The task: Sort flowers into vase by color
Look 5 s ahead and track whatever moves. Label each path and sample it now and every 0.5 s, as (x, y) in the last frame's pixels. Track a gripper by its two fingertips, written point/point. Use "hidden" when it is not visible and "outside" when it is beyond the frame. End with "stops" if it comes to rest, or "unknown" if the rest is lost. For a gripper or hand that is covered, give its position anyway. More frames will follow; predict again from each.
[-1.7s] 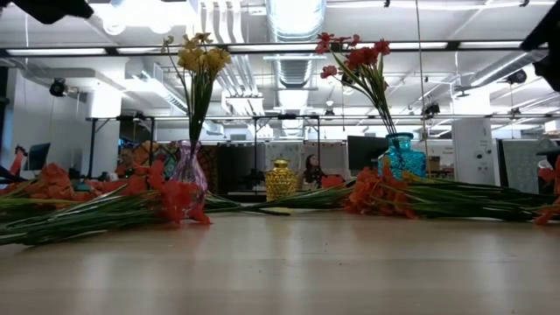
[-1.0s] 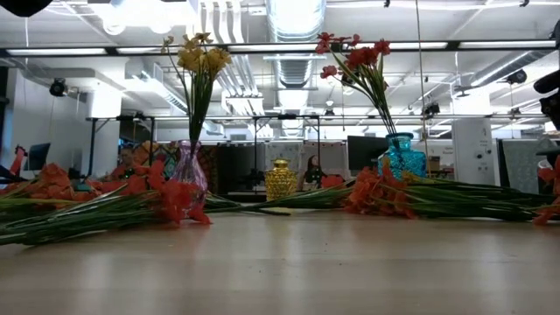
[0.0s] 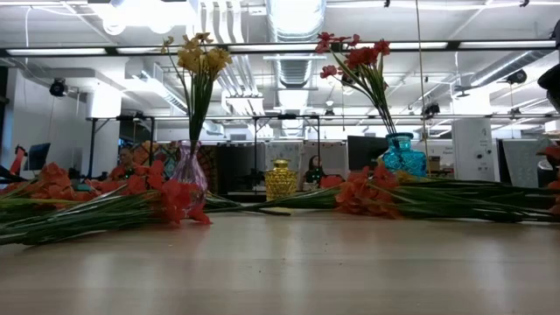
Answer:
orange flower bunch: (555, 179) (532, 111) (503, 46) (454, 20) (393, 17) (332, 14) (301, 24) (278, 37) (267, 44) (271, 52) (274, 63)
yellow flower bunch: (446, 190) (430, 168) (439, 181) (450, 196) stops
robot's right gripper: outside outside (537, 62)/(535, 64) outside outside outside outside (270, 14)/(270, 14) (260, 27)/(261, 27) (268, 51)/(268, 51) (269, 60)/(270, 60)

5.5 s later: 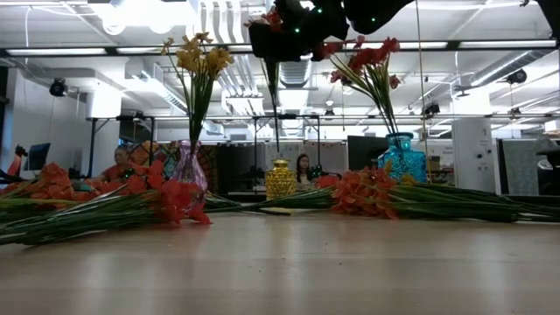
orange flower bunch: (272, 63) (267, 51) (266, 57) (266, 64) (265, 70) (265, 72) (265, 73) (266, 75) (265, 78) (264, 82) (265, 91)
yellow flower bunch: (198, 94) (198, 94) (198, 94) (198, 94) (198, 94) (198, 94) (198, 94) (200, 94) (206, 96) (211, 97) (211, 97)
robot's right gripper: (266, 58)/(267, 59) (262, 45)/(263, 45) (256, 54)/(256, 54) (254, 57)/(255, 57) (258, 66)/(258, 66) (259, 68)/(259, 68) (260, 69)/(260, 69) (261, 72)/(262, 72) (261, 73)/(263, 73) (258, 73)/(266, 73) (258, 78)/(269, 78)

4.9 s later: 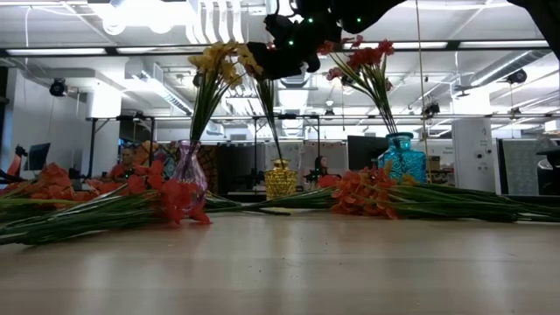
orange flower bunch: (265, 87) (263, 107) (262, 120) stops
robot's right gripper: (258, 78)/(269, 77) (260, 79)/(273, 79) (261, 69)/(274, 68) (261, 36)/(274, 37) (278, 20)/(288, 24) outside/(318, 2) (347, 12)/(346, 18) (372, 40)/(373, 49) (378, 75)/(379, 80) (378, 75)/(378, 79) (372, 72)/(374, 75)

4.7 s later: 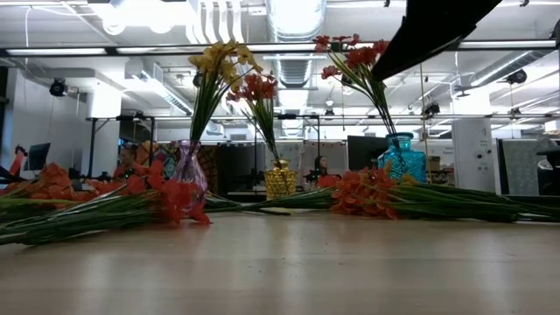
robot's left gripper: outside outside (7, 97)/outside (23, 147)/(22, 134) (74, 123)/(64, 105) (122, 103)/(117, 86) (211, 113)/(217, 110) (235, 162)/(243, 169) (234, 182)/(241, 188) (222, 197)/(229, 204) (234, 208)/(241, 214)
robot's right gripper: (376, 74)/(377, 78) (371, 73)/(373, 75) (363, 77)/(368, 79) (384, 104)/(387, 109) (428, 143)/(424, 145) (430, 142)/(426, 145) (423, 140)/(421, 142) (418, 137)/(417, 138) (417, 134)/(416, 136) (414, 133)/(412, 134) (413, 132)/(411, 134)

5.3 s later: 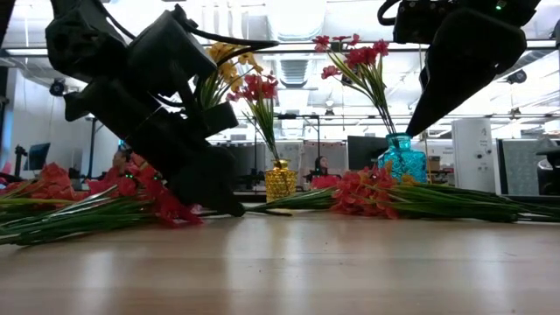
red flower bunch: (305, 199) (308, 154) (310, 109) (295, 40) (270, 10) (200, 18) (209, 23) (228, 26) (260, 20) (318, 22) (393, 33)
robot's left gripper: (236, 212)/(237, 213) (240, 193)/(240, 193) (232, 127)/(232, 127) (218, 49)/(218, 49) (203, 14)/(203, 14) outside outside outside (246, 18)/outside (217, 25)/outside (205, 37)/(203, 12)
robot's right gripper: (412, 132)/(411, 133) (412, 131)/(410, 133) (408, 126)/(405, 125) (366, 78)/(361, 83) (357, 60)/(351, 69) outside outside outside outside outside (380, 7)/(380, 9)

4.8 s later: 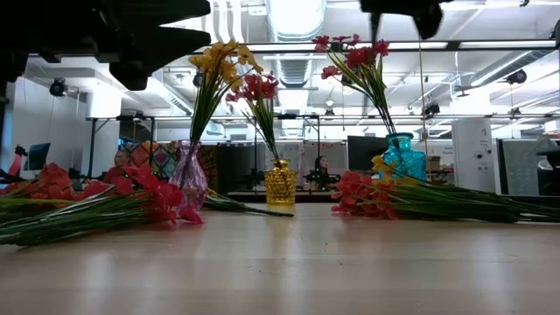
red flower bunch: (374, 31) (401, 34) (405, 38) (403, 41) (401, 44) (400, 48) (399, 52) (399, 55) (399, 56) (399, 66) (399, 87)
robot's left gripper: (207, 35)/(206, 9) (206, 49)/(204, 25) stops
robot's right gripper: (361, 4)/(361, 5) (396, 18)/(397, 19) (394, 31)/(395, 31) (391, 39)/(392, 40) (389, 46)/(390, 46) (388, 51)/(389, 51) (388, 60)/(389, 60) (388, 61)/(389, 62) (388, 61)/(389, 62) (386, 61)/(392, 63) (385, 62)/(396, 66)

